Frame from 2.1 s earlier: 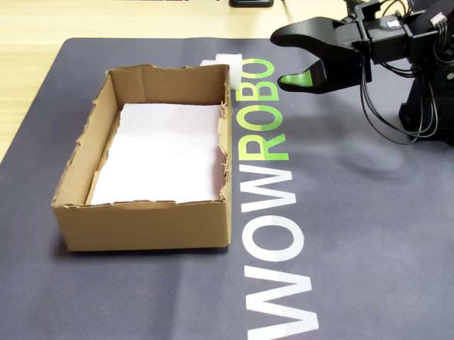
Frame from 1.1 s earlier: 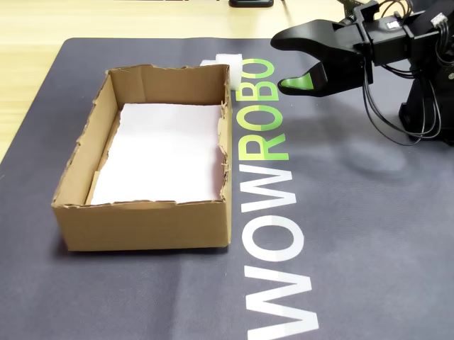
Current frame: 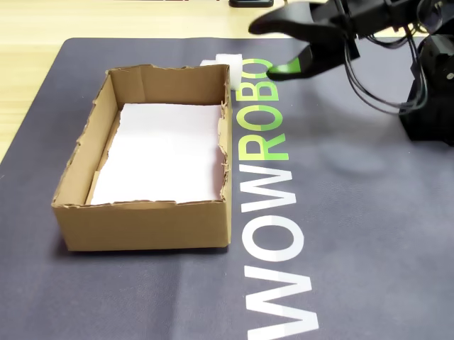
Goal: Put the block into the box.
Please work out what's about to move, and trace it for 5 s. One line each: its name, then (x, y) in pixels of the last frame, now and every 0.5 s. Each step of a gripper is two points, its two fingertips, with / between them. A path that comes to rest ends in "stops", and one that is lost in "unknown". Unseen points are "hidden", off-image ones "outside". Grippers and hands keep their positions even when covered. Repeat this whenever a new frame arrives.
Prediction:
white foam block: (222, 74) (222, 74) (222, 74) (222, 74) (222, 73) (223, 73) (217, 70) (203, 62) (190, 63) (179, 80) (178, 136)
open cardboard box: (150, 161) (150, 161) (150, 161) (150, 161) (150, 161) (150, 161) (149, 165) (144, 173) (141, 178) stops
black robot gripper: (249, 30)/(267, 74) (249, 20)/(267, 67) (240, 27)/(248, 68) (227, 42)/(229, 76) (223, 48)/(226, 81) (219, 54)/(223, 86) (208, 54)/(216, 86) (186, 44)/(203, 79) (167, 46)/(192, 82) (154, 64)/(184, 98) (126, 27)/(162, 80)

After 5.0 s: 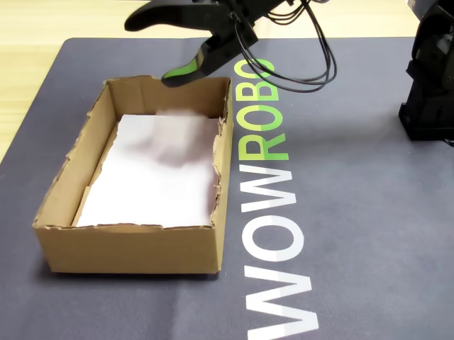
white foam block: (178, 136) (180, 151) stops
black robot gripper: (126, 27)/(162, 80) (158, 12)/(187, 63) (201, 2)/(221, 52) (233, 5)/(246, 51) (258, 29)/(271, 74) (264, 23)/(273, 71) (270, 17)/(274, 67) (271, 16)/(275, 67) (271, 17)/(275, 68) (271, 19)/(275, 70) (271, 32)/(279, 80)

